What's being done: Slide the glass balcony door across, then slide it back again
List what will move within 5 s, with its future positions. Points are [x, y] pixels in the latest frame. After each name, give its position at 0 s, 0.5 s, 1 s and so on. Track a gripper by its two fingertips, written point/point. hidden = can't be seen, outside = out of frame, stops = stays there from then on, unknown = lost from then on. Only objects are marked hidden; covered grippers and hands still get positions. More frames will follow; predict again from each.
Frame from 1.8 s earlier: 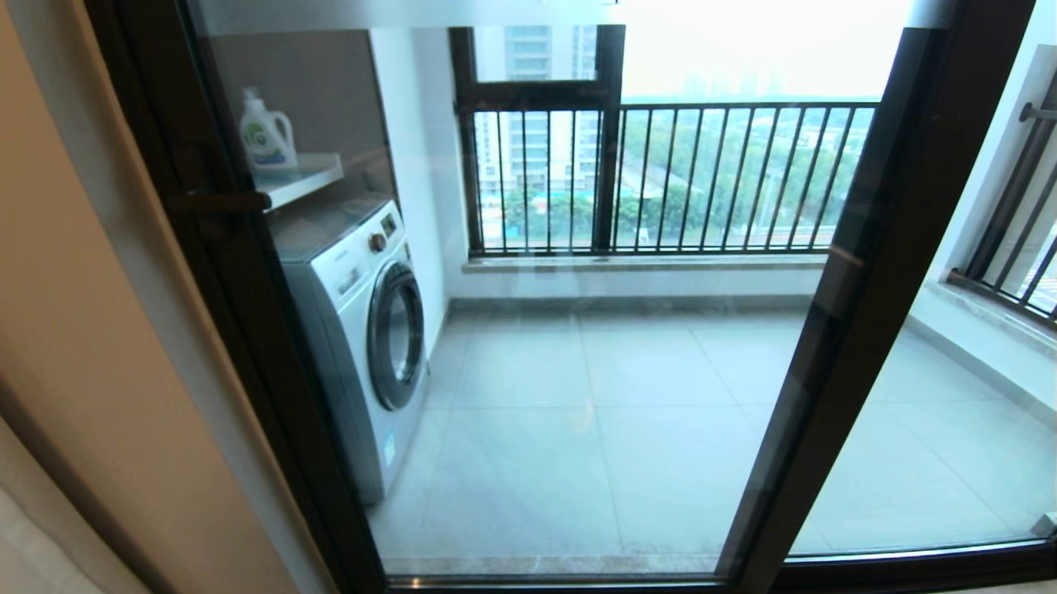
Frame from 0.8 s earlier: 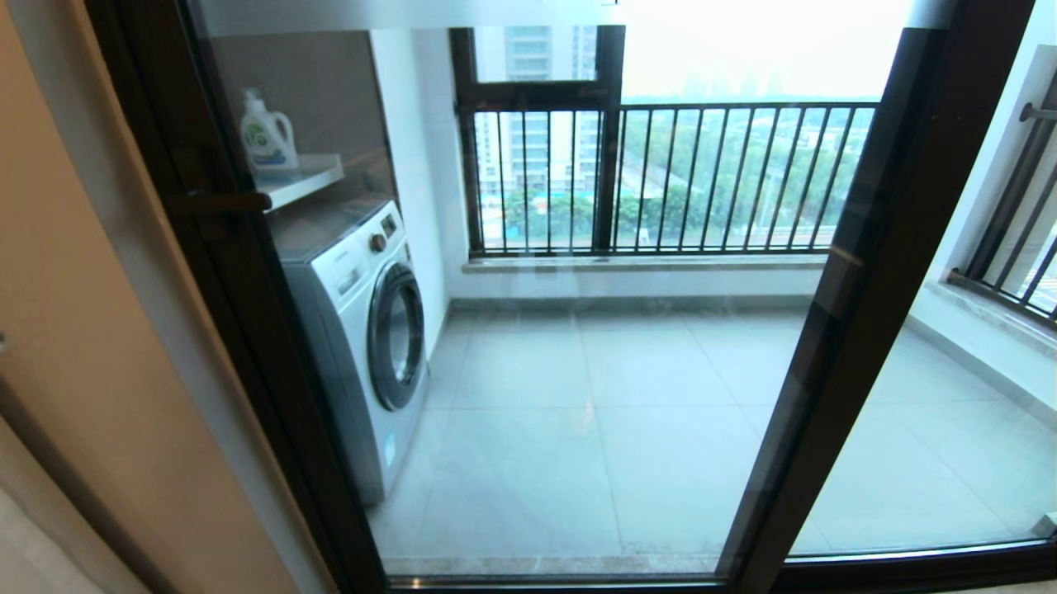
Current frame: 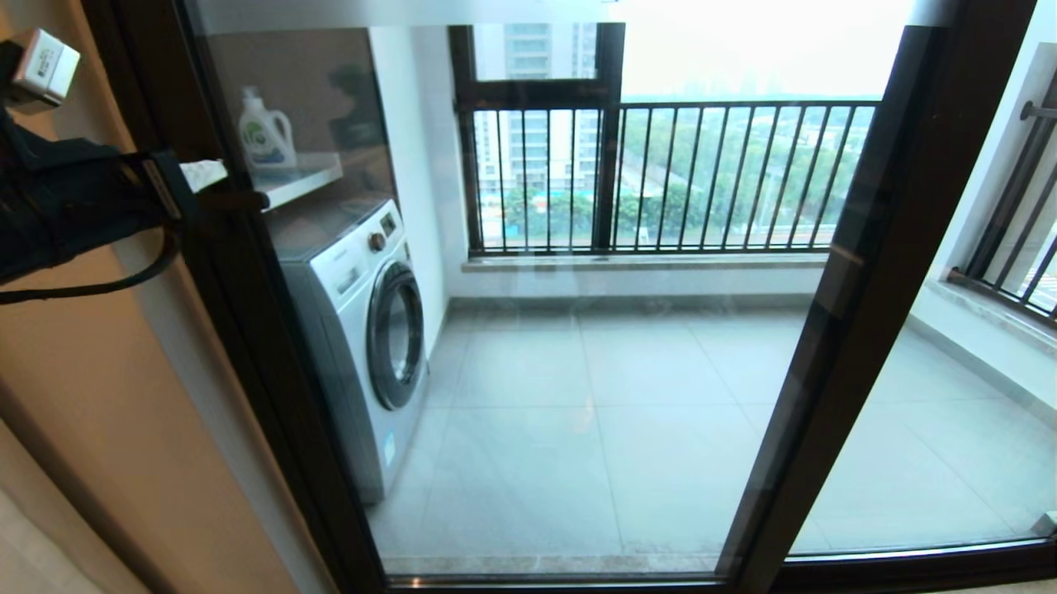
robot's left gripper: [225, 149]/[228, 149] [225, 155]/[227, 155] [233, 159]/[236, 159] [245, 175]/[248, 174] [248, 197]/[250, 196] [242, 228]/[244, 228] [240, 226]/[242, 226] [232, 244]/[235, 244] [215, 247]/[217, 247] [215, 230]/[218, 230] [229, 203]/[232, 203]

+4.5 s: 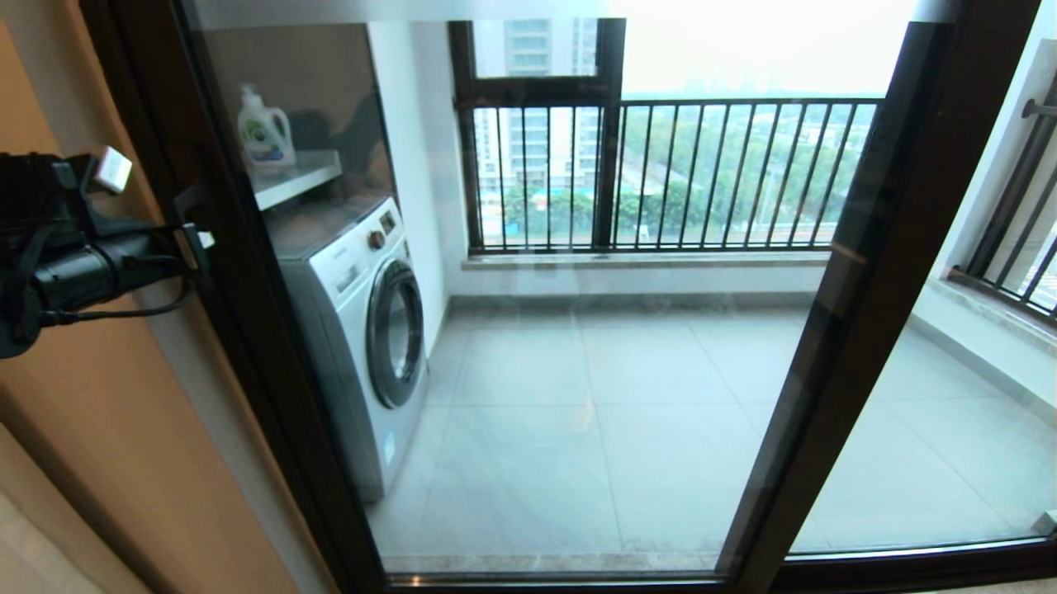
black-framed sliding glass door: [558, 277] [558, 277] [558, 277] [558, 277] [558, 277] [559, 277] [562, 277] [569, 277] [576, 277] [614, 278] [652, 278]
robot's left gripper: [218, 227]/[221, 227] [226, 201]/[229, 201] [147, 186]/[150, 185] [154, 199]/[157, 199] [165, 197]/[167, 197] [182, 188]/[184, 188] [214, 190]/[217, 190] [237, 186]/[239, 186] [245, 186]/[247, 186] [271, 181]/[274, 181] [275, 179]/[277, 179]

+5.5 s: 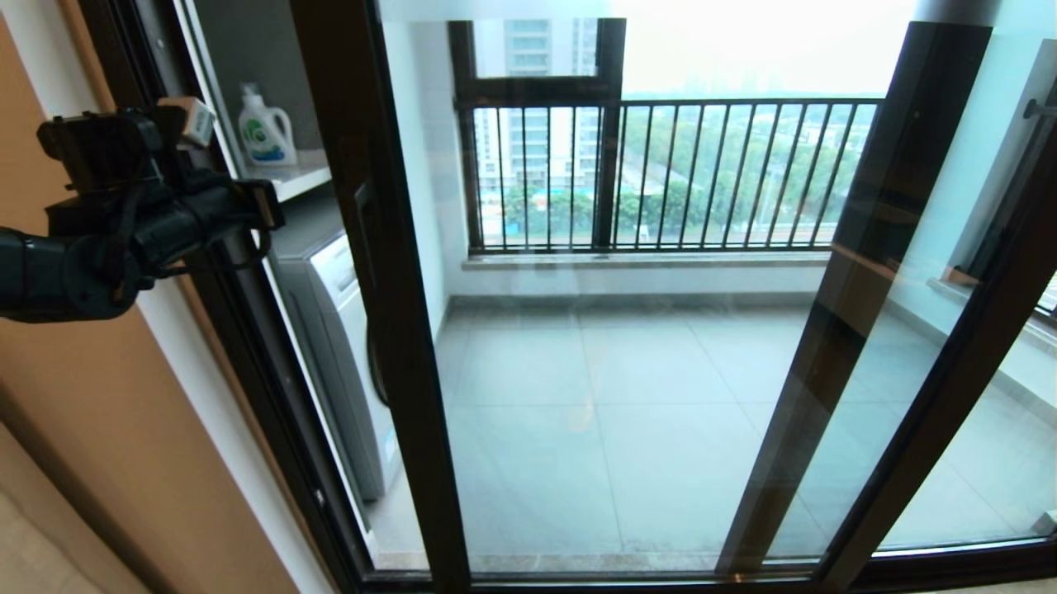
black-framed sliding glass door: [687, 279] [696, 279] [704, 280] [720, 281] [749, 283] [779, 284] [799, 286] stops
robot's left gripper: [287, 172]/[289, 172] [342, 169]/[344, 169] [372, 167]/[374, 167] [415, 164]/[418, 164] [463, 161]/[465, 162] [485, 170]/[487, 171] [427, 174]/[430, 175] [204, 160]/[208, 160] outside outside outside

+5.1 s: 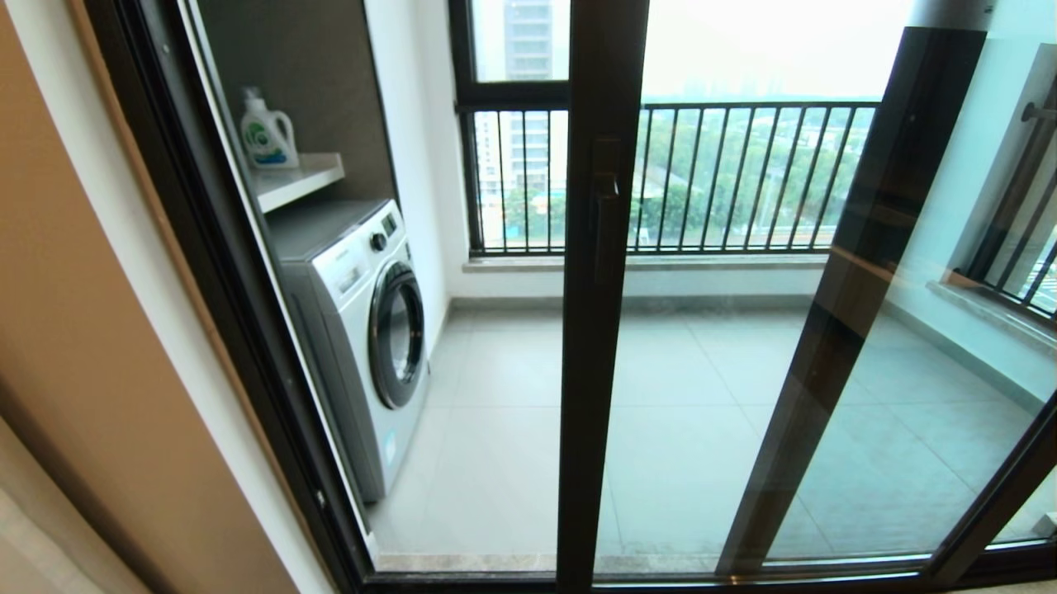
robot's right gripper: outside outside outside outside [833, 235]/[835, 234] [624, 207]/[627, 206] [581, 188]/[584, 188] [560, 197]/[563, 197] [571, 200]/[573, 200] [592, 200]/[594, 199] [618, 188]/[621, 188]

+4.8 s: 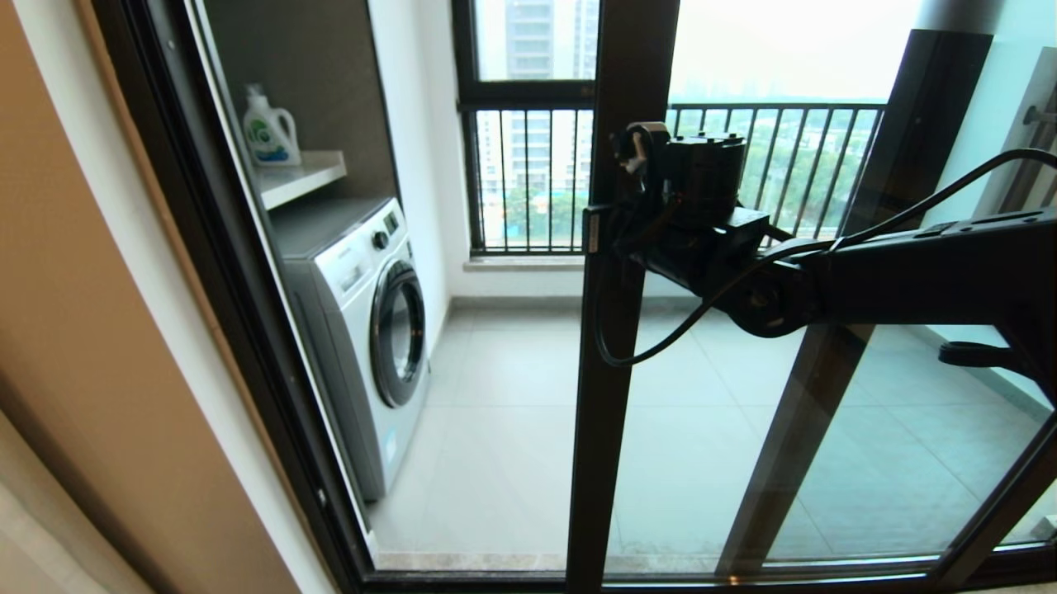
black-framed sliding glass door: [819, 289] [841, 294] [859, 298] [871, 301] [878, 304] [887, 307] [902, 311] [914, 316] [922, 318] [924, 319] [933, 323]
robot's right gripper: [607, 192]/[609, 191] [636, 187]/[638, 187] [654, 184]/[657, 183] [667, 176]/[669, 176] [697, 179]/[699, 179] [727, 177]/[729, 177] [748, 169]/[751, 170] [755, 169]/[757, 169] [789, 172]/[792, 172] [828, 181]/[830, 181] [853, 185]/[856, 185]

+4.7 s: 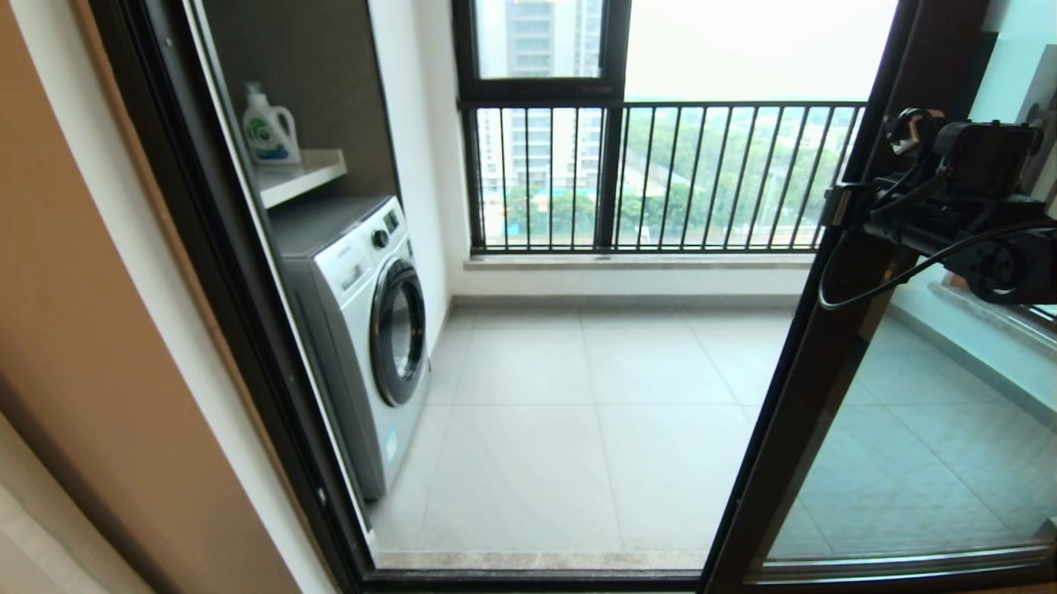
robot's right gripper: [841, 183]/[843, 183] [861, 187]/[863, 188] [860, 188]/[862, 188] [850, 180]/[852, 180] [843, 160]/[846, 160] [947, 152]/[950, 152] outside outside outside [1003, 196]/[1006, 196] [984, 197]/[987, 197]

